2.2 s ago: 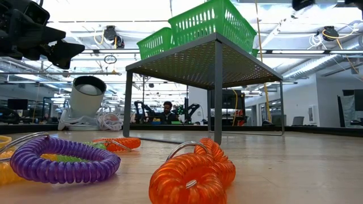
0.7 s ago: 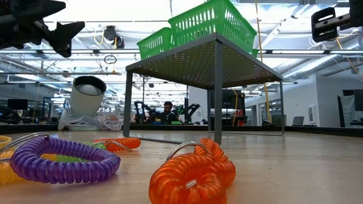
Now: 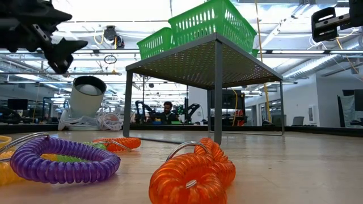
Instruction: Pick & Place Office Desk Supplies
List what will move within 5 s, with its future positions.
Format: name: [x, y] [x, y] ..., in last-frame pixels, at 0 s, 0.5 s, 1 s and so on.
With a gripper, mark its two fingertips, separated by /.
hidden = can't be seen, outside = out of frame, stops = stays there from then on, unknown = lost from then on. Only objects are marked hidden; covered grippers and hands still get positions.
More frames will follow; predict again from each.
yellow rubber band: [2, 142] [2, 142] [2, 142] [4, 141] [5, 140] [27, 85] [75, 37] hidden hidden hidden hidden
yellow rubber band: [2, 141] [2, 141] [2, 141] [2, 141] [2, 141] [3, 123] [71, 136] [88, 141] stops
robot's left gripper: [86, 42]/[69, 15] [78, 31]/outside [9, 137]/outside outside outside [62, 81]/[62, 80] outside outside outside [178, 13]/[178, 12] [174, 20]/[179, 14]

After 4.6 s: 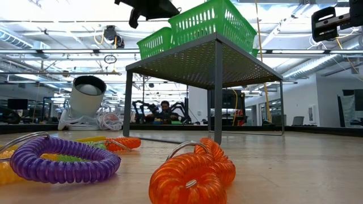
robot's left gripper: [178, 14]/[179, 13] [173, 22]/[180, 14] outside outside [15, 69]/outside outside outside outside outside outside outside

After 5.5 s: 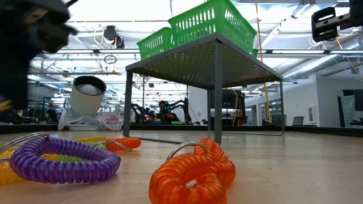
yellow rubber band: [2, 107] [54, 85] [96, 50] hidden hidden [167, 24] hidden hidden hidden hidden hidden
robot's left gripper: [24, 110]/[25, 110] [89, 54]/[90, 53] outside outside outside [179, 13]/[180, 12] [176, 20]/[183, 11] [175, 27]/[184, 13] [173, 31]/[182, 15] [173, 35]/[182, 19] [178, 36]/[186, 17]

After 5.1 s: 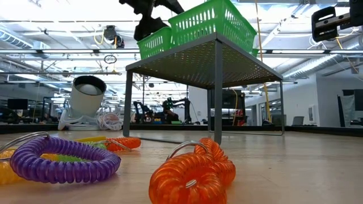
thin tan rubber band: hidden hidden hidden hidden hidden hidden hidden [107, 39] [134, 11] hidden hidden
robot's left gripper: [178, 33]/[185, 14] outside [78, 35]/outside [59, 136]/[56, 138] [64, 150]/[69, 154] [71, 151]/[71, 151] [100, 83]/[100, 83] [115, 5]/[115, 5] outside outside [177, 17]/[180, 13]

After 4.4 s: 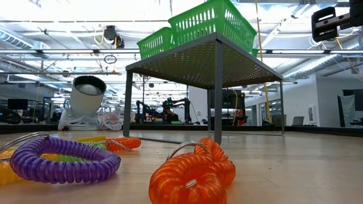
yellow rubber band: [88, 141] [88, 141] [88, 141] [88, 141] [88, 141] [88, 141] [88, 140] [88, 140] [89, 127] [88, 92] [81, 63]
robot's left gripper: outside [178, 15]/[179, 14] [170, 26]/[180, 15] outside outside [62, 98]/[39, 83] [53, 157]/[37, 160] [58, 162]/[53, 165] [71, 156]/[71, 156] [111, 65]/[111, 65] [124, 9]/[124, 9]

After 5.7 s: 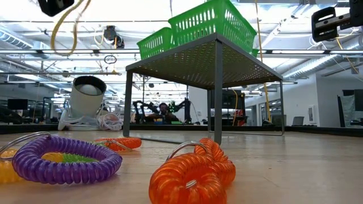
yellow rubber band: [69, 24] hidden hidden hidden hidden [171, 6] hidden hidden hidden hidden hidden
robot's left gripper: outside outside outside outside outside outside [178, 15]/[178, 14] [175, 36]/[176, 35] [173, 38]/[178, 33] [169, 47]/[177, 38] [173, 44]/[180, 34]

